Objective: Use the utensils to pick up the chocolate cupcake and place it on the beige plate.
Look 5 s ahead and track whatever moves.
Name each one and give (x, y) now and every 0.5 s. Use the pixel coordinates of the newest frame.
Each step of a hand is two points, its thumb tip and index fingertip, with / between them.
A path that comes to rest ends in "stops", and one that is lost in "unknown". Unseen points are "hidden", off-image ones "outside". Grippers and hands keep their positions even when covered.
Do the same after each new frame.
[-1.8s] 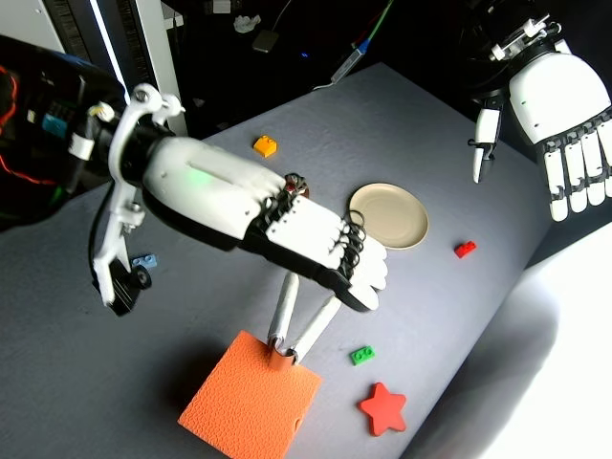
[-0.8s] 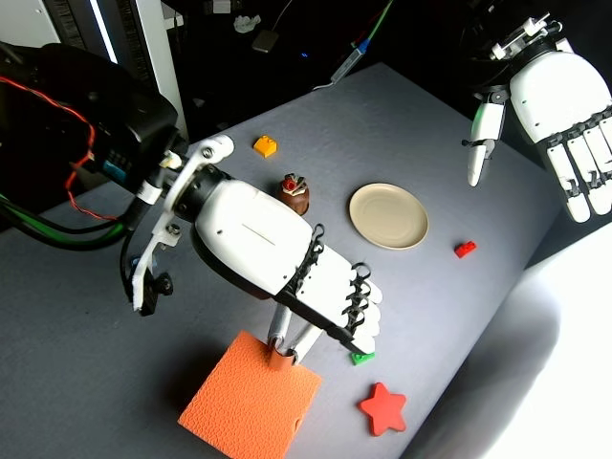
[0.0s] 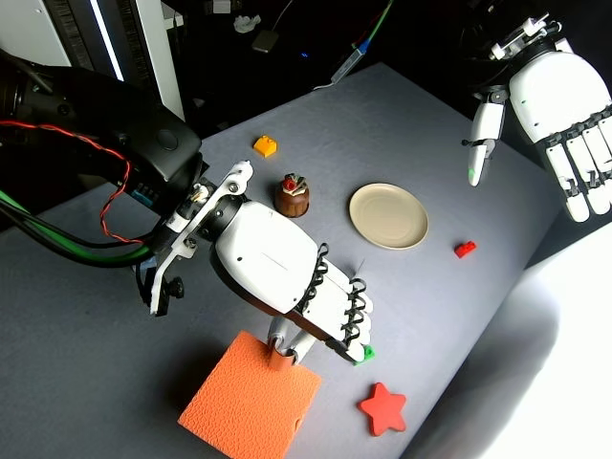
metal tongs: (308, 304) (308, 304) (308, 304) (308, 304) (308, 304) (307, 304) (306, 304) (304, 303) (300, 301) (295, 298) (291, 295)
orange textured box: (250, 398) (250, 398) (250, 398) (250, 398) (250, 398) (250, 398) (248, 398) (244, 398) (237, 400) stops
left robot hand: (279, 292)/(369, 306) (281, 294)/(374, 308) (281, 300)/(365, 318) (282, 300)/(360, 315) (284, 300)/(353, 313) (286, 300)/(345, 310) (289, 299)/(339, 308) (289, 298)/(335, 306) (288, 296)/(327, 305) (284, 292)/(322, 301) (281, 288)/(317, 297)

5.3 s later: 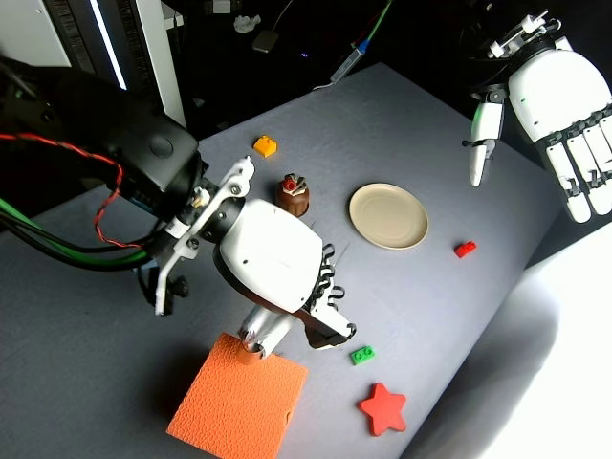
metal tongs: (290, 292) (290, 271) (290, 215) (282, 218) (277, 215) (275, 217) (275, 221) (275, 223) stops
left robot hand: (279, 284)/(316, 293) (277, 262)/(315, 273) (273, 206)/(314, 216) (265, 208)/(306, 217) (261, 208)/(299, 215) (258, 209)/(296, 216) (258, 212)/(296, 218) stops

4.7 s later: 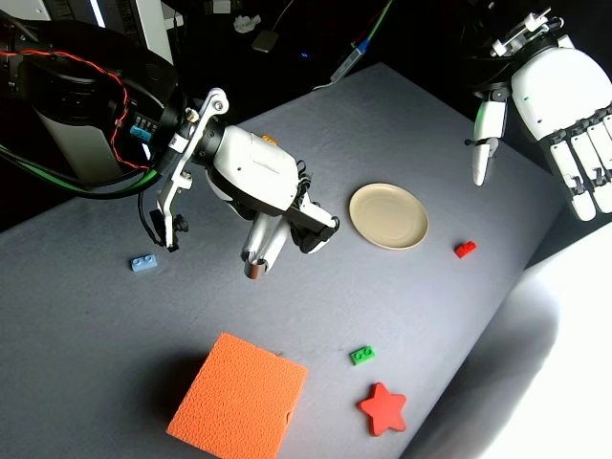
metal tongs: (275, 225) (274, 227) (274, 228) (274, 228) (273, 233) (272, 237) (272, 237) (270, 237) (267, 235) (265, 231) (273, 223)
chocolate cupcake: hidden hidden hidden hidden hidden (292, 197) (292, 197) (292, 197) (292, 197) (294, 196) (307, 197)
left robot hand: (258, 216)/(295, 221) (258, 218)/(292, 222) (256, 218)/(295, 222) (255, 219)/(294, 223) (255, 224)/(292, 228) (254, 228)/(291, 232) (253, 229)/(291, 232) (254, 228)/(288, 234) (254, 227)/(282, 236) (253, 223)/(278, 235) (262, 215)/(284, 232)

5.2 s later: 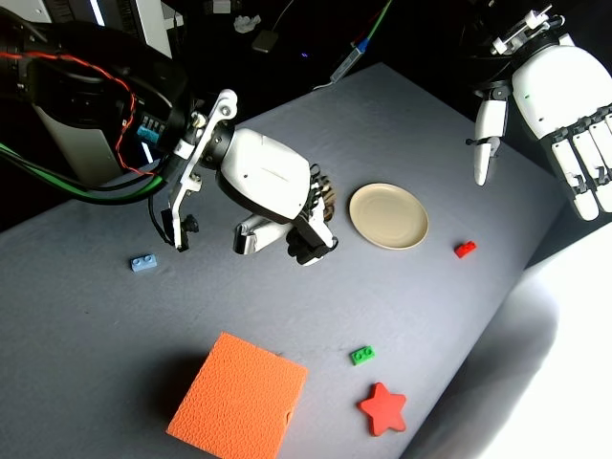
metal tongs: (282, 218) (317, 209) (373, 211) (376, 213) (379, 215) (381, 217) (380, 217) (375, 222) (372, 225) (372, 227) (371, 230)
chocolate cupcake: (318, 198) (353, 197) hidden hidden hidden hidden hidden hidden hidden hidden hidden
left robot hand: (272, 210)/(292, 229) (306, 199)/(325, 220) (360, 205)/(382, 228) (363, 206)/(384, 229) (365, 209)/(386, 231) (366, 211)/(389, 232) (365, 211)/(391, 230) (361, 216)/(388, 233) (358, 219)/(387, 234) (356, 221)/(391, 235) (355, 224)/(392, 238)

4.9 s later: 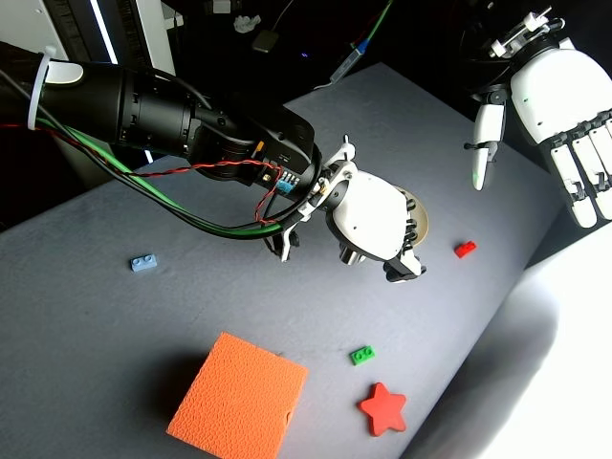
metal tongs: (371, 230) (371, 230) (371, 232) (371, 233) (376, 228) (382, 220) (350, 200) (298, 208) (276, 222) (275, 229) (279, 235)
left robot hand: (355, 224)/(392, 238) (355, 224)/(393, 238) (354, 225)/(395, 239) (353, 226)/(396, 240) (357, 221)/(404, 236) (363, 212)/(413, 229) (331, 190)/(379, 204) (282, 200)/(328, 205) (261, 213)/(303, 218) (259, 218)/(311, 226) (258, 212)/(329, 228)

